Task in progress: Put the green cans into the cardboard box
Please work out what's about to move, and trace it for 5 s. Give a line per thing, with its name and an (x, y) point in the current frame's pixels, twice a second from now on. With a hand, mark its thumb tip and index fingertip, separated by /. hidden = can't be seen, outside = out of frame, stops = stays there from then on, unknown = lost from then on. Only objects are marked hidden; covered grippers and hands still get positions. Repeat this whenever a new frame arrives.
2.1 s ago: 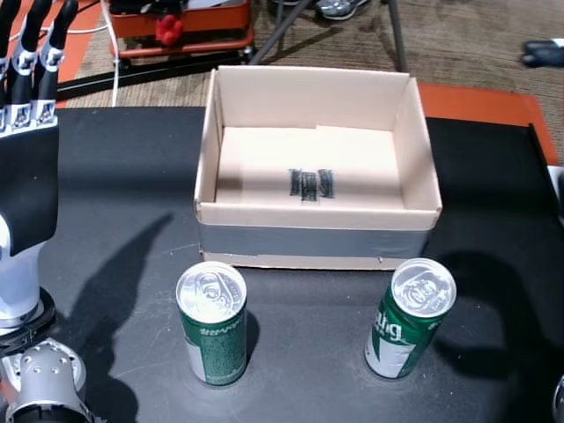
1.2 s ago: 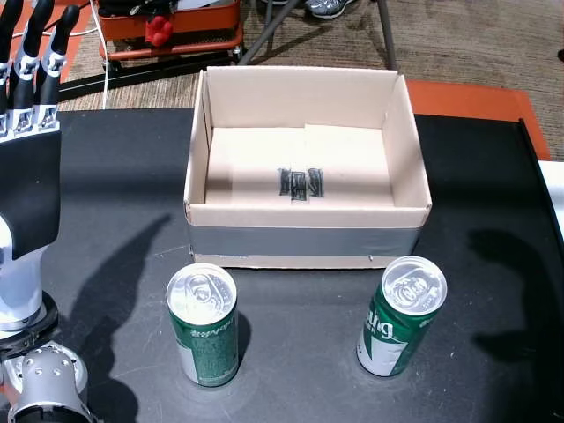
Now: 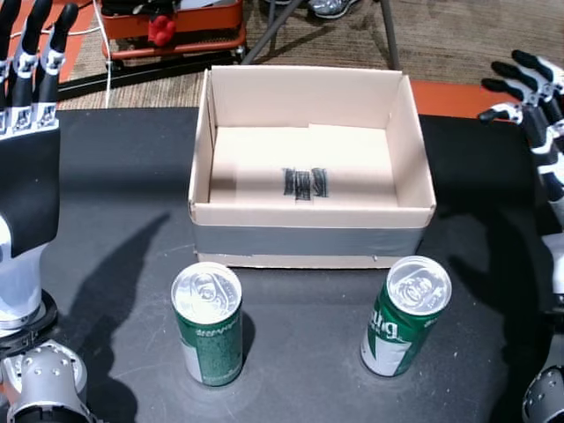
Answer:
green soda can: (405, 316) (402, 314) (402, 314) (402, 314) (402, 314) (402, 314) (401, 314) (400, 316) (395, 313) (387, 308) (391, 303)
right robot hand: (523, 111)/(513, 54) (430, 173)/(429, 107) (412, 198)/(404, 135) (393, 222)/(381, 164) (371, 239)/(357, 179) (354, 259)/(338, 194) (348, 275)/(333, 209) (347, 280)/(335, 215) (344, 291)/(333, 223) (336, 310)/(326, 233) (333, 315)/(330, 253)

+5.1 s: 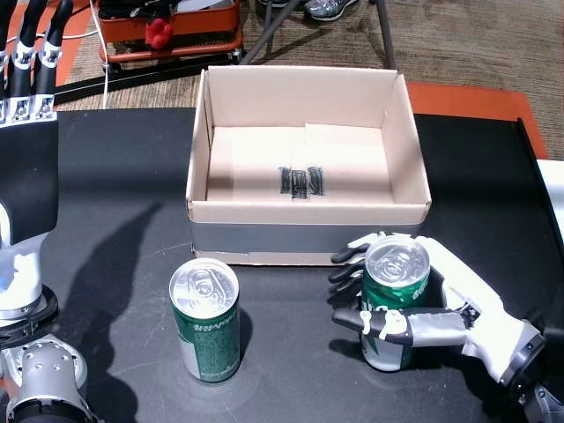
green soda can: (393, 302) (388, 295) (386, 293) (382, 292) (386, 287) (391, 282) (394, 269) (398, 211) (428, 128) hidden (357, 4)
right robot hand: (333, 315)/(331, 258) (324, 314)/(334, 271) (323, 312)/(335, 272) (322, 308)/(337, 278) (326, 293)/(343, 272) (330, 277)/(349, 266) (333, 262)/(351, 254) (328, 214)/(349, 202) (348, 124)/(373, 115) (368, 34)/(397, 31) (320, 2)/(347, 0)

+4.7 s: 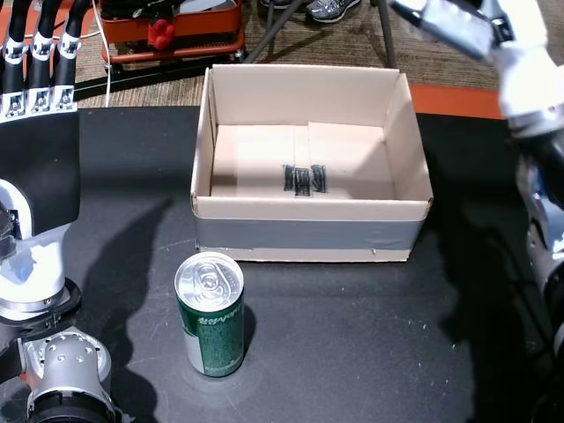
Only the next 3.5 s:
green soda can: hidden (357, 4) (335, 37) (317, 68) (316, 93) (319, 112) (310, 132) (275, 168)
right robot hand: (375, 0)/(405, 0) (284, 3)/(308, 0) (283, 52)/(300, 13) (283, 97)/(292, 29) (283, 125)/(289, 57) (289, 145)/(289, 75) (295, 161)/(286, 79) (289, 192)/(274, 84)

